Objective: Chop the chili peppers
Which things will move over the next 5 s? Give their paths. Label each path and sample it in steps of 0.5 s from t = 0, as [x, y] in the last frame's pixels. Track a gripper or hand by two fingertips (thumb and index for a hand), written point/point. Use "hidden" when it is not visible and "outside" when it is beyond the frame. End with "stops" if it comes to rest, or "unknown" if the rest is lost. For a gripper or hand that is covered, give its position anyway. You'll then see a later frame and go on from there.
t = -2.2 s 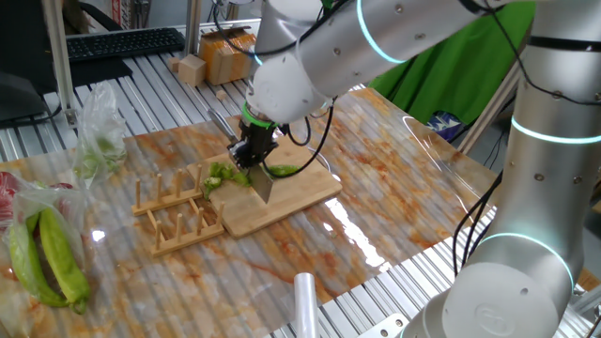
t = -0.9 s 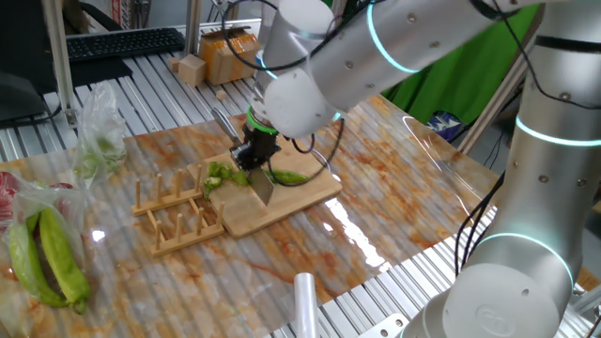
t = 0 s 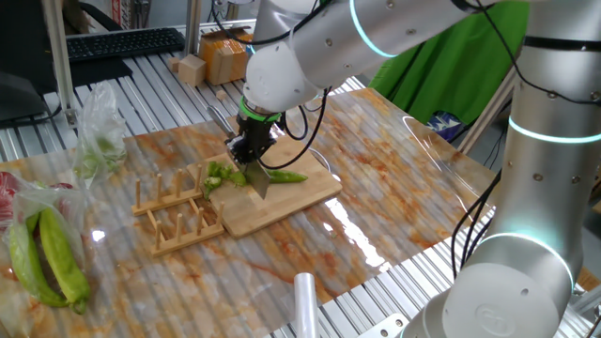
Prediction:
steel cleaver: [244, 161] [247, 157] [251, 154] [256, 154] [259, 155] [257, 160] [255, 165] stops
gripper: [243, 168]/[243, 168] [245, 166]/[245, 166] [252, 161]/[252, 160] [256, 160]/[256, 159] [260, 161]/[260, 161] [257, 167]/[257, 167] [254, 172]/[254, 172] [255, 174]/[255, 174] [249, 165]/[250, 165] [253, 171]/[253, 171] [253, 172]/[253, 172]

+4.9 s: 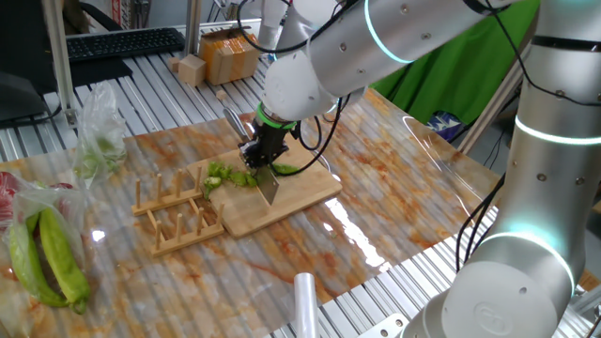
steel cleaver: [254, 165] [254, 165] [254, 161] [258, 156] [263, 155] [265, 154] [264, 152] [262, 154] [260, 156] stops
gripper: [253, 173]/[253, 172] [254, 172]/[254, 172] [254, 170]/[254, 170] [257, 164]/[258, 164] [263, 161]/[263, 161] [264, 161]/[265, 161] [264, 159]/[264, 159] [263, 157]/[263, 157] [257, 165]/[257, 164] stops

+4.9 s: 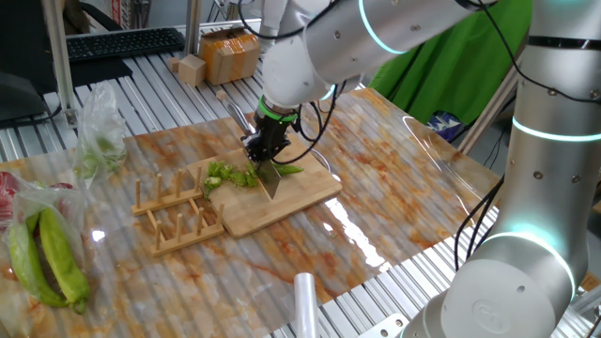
steel cleaver: [257, 159] [257, 159] [257, 159] [259, 154] [264, 141] [269, 128] [273, 117] [273, 111] stops
human hand: outside outside outside outside outside [204, 74]/[200, 86] [236, 112]/[238, 128] [265, 142]/[269, 158] [264, 156]/[262, 173] [256, 142]/[256, 156] [221, 79]/[221, 92]
gripper: [257, 169]/[258, 169] [253, 166]/[254, 166] [255, 170]/[256, 170] [257, 167]/[258, 167] [260, 159]/[260, 159] [264, 139]/[264, 139] [273, 125]/[273, 125] [272, 120]/[272, 120] stops

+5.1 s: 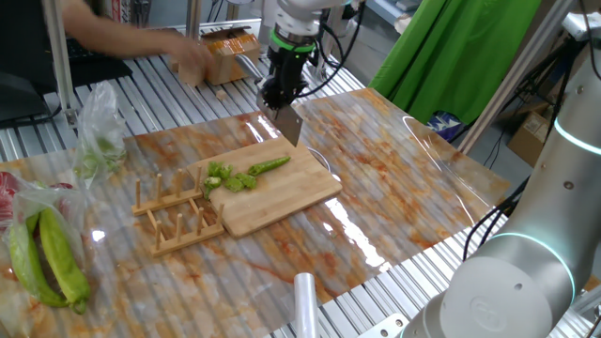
steel cleaver: [272, 108] [259, 109] [252, 111] [250, 118] [254, 126] [258, 133] [263, 143] [262, 147] [262, 149] [260, 156] [259, 158]
gripper: [273, 117]/[273, 117] [258, 119]/[258, 119] [249, 123]/[249, 123] [248, 128]/[248, 128] [255, 136]/[255, 136] [258, 142]/[258, 142] [263, 151]/[263, 151] [262, 155]/[262, 155] [262, 157]/[263, 157] [258, 164]/[258, 164] [257, 165]/[258, 165]

